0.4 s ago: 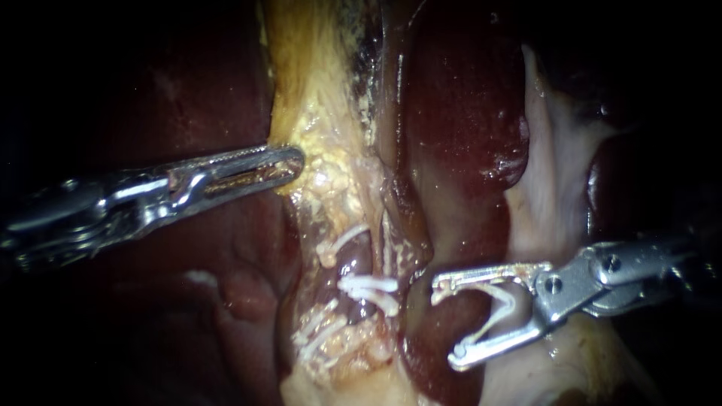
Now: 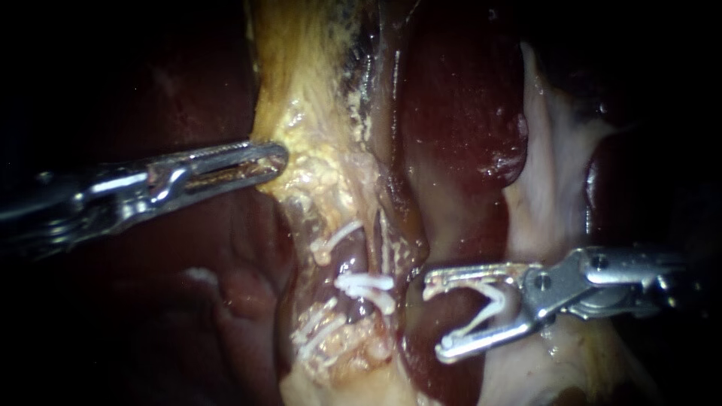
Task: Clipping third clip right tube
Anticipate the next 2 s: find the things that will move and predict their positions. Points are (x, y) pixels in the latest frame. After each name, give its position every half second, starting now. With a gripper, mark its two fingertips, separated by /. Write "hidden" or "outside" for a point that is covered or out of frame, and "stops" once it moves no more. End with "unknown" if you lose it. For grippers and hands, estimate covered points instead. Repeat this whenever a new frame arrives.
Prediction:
white surgical clip: (470, 309) (394, 265) (375, 258) (355, 250) (336, 242)
yellowish gallbladder: (316, 109) (284, 107) stops
left gripper: (287, 152)/(283, 166) (230, 144)/(227, 160) (228, 145)/(225, 161) stops
right gripper: (426, 279)/(440, 354) (361, 246)/(358, 293) (342, 245)/(339, 282) (323, 245)/(321, 271) (305, 245)/(302, 259)

